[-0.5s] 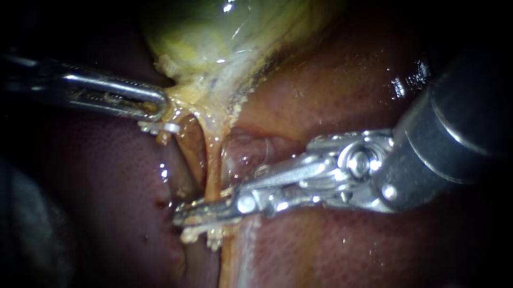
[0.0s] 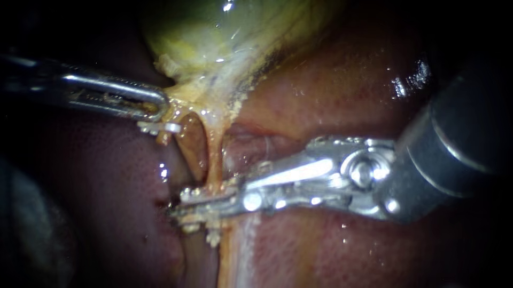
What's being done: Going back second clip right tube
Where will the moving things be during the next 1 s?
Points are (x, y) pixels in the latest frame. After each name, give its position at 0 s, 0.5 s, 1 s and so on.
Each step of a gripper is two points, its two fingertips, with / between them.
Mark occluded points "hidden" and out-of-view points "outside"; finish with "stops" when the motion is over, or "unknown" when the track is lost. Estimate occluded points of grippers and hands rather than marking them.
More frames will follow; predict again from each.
white surgical clip: (205, 208) (217, 202) (221, 197)
right gripper: (171, 214)/(183, 195) (188, 205)/(204, 166) (250, 196)/(257, 147)

